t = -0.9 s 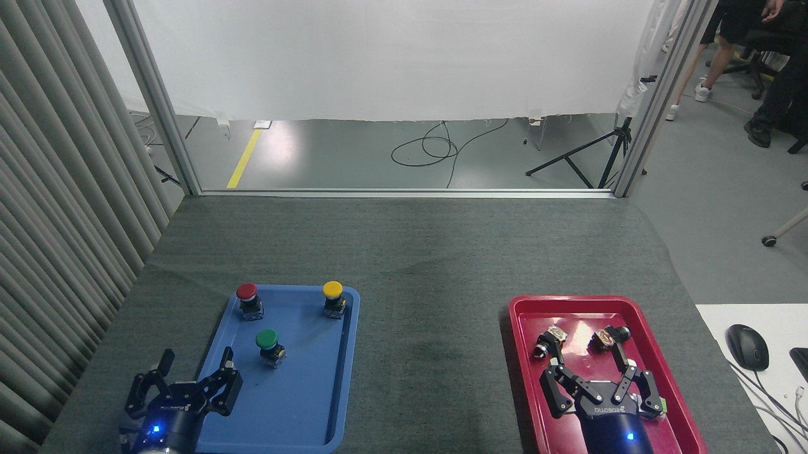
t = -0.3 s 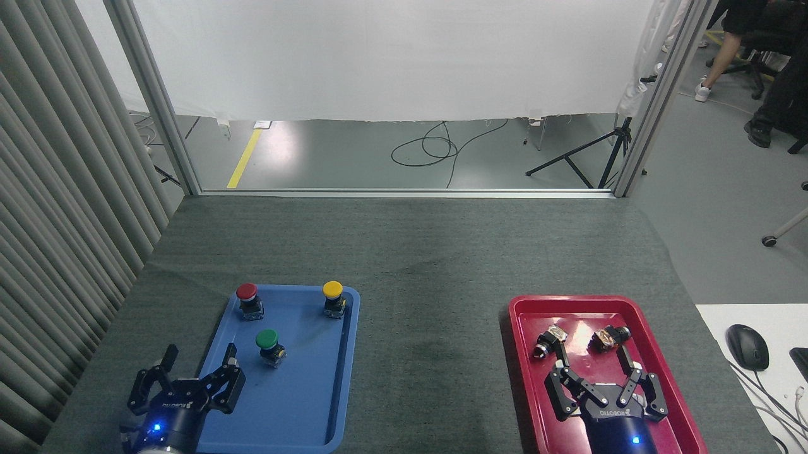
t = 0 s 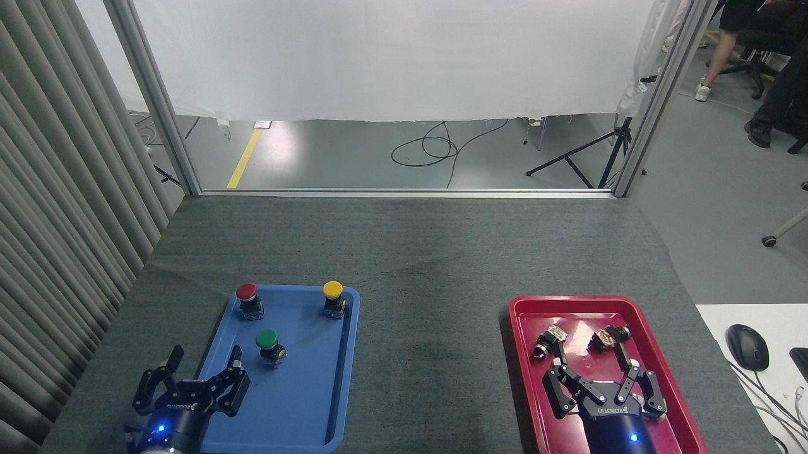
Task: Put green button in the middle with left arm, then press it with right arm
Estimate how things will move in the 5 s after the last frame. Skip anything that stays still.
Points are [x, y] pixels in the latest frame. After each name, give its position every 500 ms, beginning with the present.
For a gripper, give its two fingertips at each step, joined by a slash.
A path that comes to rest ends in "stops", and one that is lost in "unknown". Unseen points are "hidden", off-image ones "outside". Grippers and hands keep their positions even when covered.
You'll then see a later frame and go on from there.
green push button: [270, 348] [270, 348] [270, 348] [270, 348] [270, 348] [270, 348] [270, 348] [277, 345] [313, 328] [388, 348] [432, 372]
robot's left gripper: [180, 342]/[234, 342] [189, 344]/[242, 345] [190, 345]/[243, 348] [191, 343]/[244, 348] [187, 344]/[239, 350] [208, 345]/[256, 355] [246, 342]/[285, 357] [267, 335]/[291, 343] [291, 339]/[291, 339] [428, 341]/[428, 341] [419, 356]/[460, 379]
robot's right gripper: [615, 343]/[558, 343] [614, 345]/[557, 346] [616, 344]/[559, 344] [611, 342]/[554, 342] [610, 339]/[553, 340] [609, 339]/[552, 339] [608, 340]/[551, 341] [606, 339]/[550, 339] [598, 340]/[542, 342] [600, 341]/[544, 343] [594, 347]/[539, 349]

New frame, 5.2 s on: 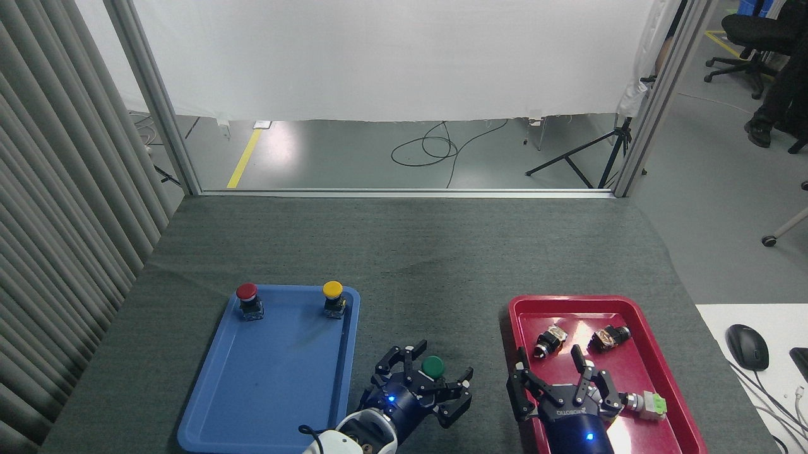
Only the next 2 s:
robot's left gripper: [425, 337]/[467, 361] [213, 339]/[266, 340] [180, 352]/[234, 347] [176, 351]/[231, 346] [169, 351]/[224, 344]
robot's right gripper: [561, 343]/[526, 345] [463, 341]/[463, 341] [429, 361]/[429, 361] [510, 323]/[456, 330] [583, 343]/[527, 344]

